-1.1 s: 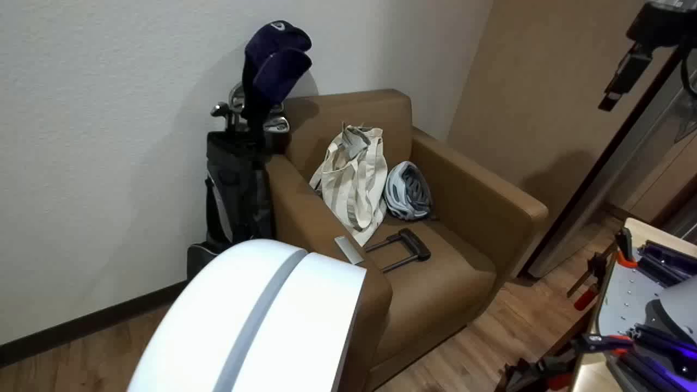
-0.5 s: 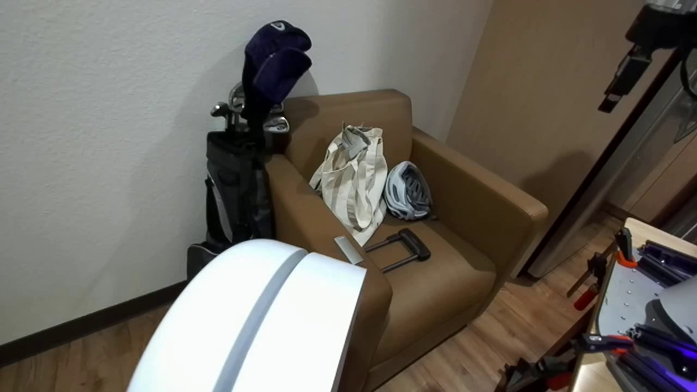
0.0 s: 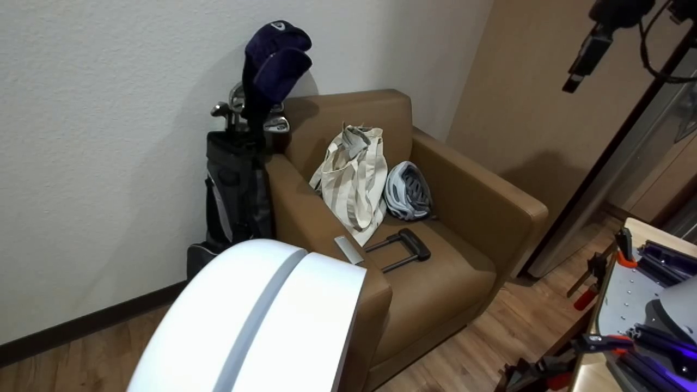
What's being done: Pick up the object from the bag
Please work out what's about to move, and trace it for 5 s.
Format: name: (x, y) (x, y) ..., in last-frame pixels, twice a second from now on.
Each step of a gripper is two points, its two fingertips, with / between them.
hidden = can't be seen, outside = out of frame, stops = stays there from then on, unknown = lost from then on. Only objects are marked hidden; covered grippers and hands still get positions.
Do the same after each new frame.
black robot gripper: (567, 90)/(574, 85) (473, 95)/(480, 88) (440, 105)/(448, 96) (394, 111)/(407, 98) (369, 108)/(386, 93) (363, 112)/(379, 97) (354, 142)/(371, 128) (347, 150)/(365, 142) (348, 144)/(353, 141) (352, 133)/(356, 131) (368, 119)/(372, 117)

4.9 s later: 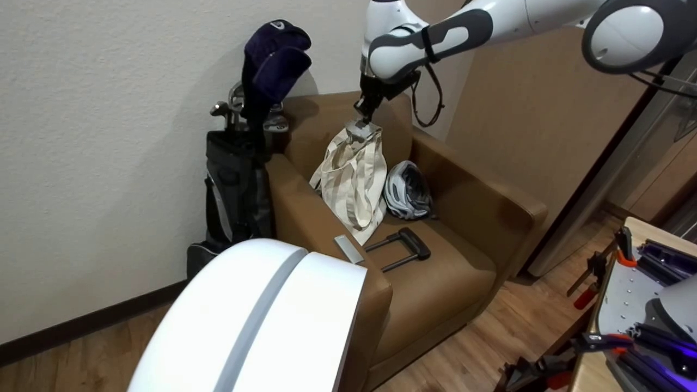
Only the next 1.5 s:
black robot gripper: (363, 123)/(367, 121) (397, 98)/(401, 96) (388, 107)/(399, 101) (388, 107)/(400, 100)

